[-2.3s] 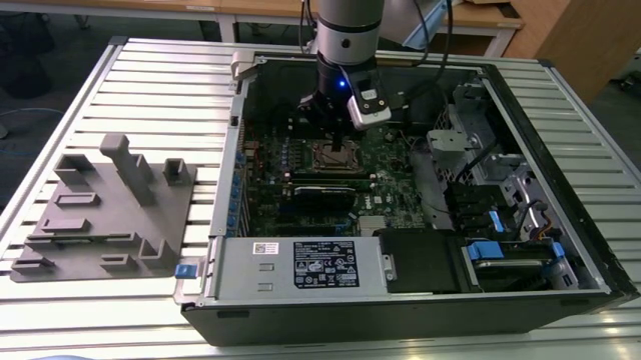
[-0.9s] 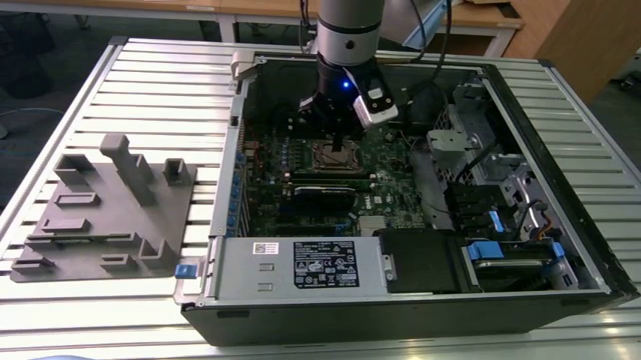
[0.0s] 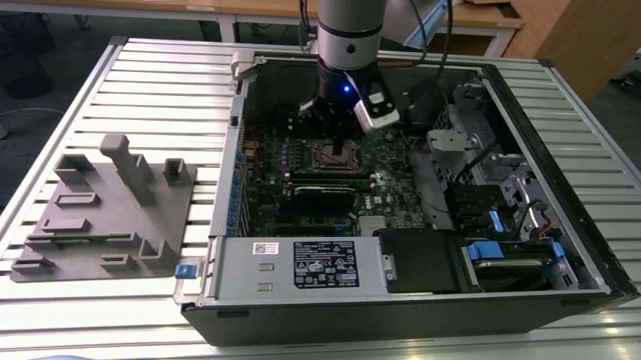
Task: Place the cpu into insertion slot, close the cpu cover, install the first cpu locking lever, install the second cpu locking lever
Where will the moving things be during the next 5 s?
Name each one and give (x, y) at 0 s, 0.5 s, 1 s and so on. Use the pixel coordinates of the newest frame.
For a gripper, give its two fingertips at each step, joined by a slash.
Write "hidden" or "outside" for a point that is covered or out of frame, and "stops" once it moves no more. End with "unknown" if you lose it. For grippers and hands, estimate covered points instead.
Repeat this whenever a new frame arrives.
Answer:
gripper: (337, 155)/(337, 155) (338, 157)/(337, 157) (337, 157)/(337, 157) (334, 157)/(334, 157) (333, 159)/(332, 159) (332, 160)/(332, 160) (332, 160)/(332, 160) (332, 160)/(332, 160) (330, 160)/(330, 160) (324, 161)/(324, 161) (322, 163)/(322, 163)

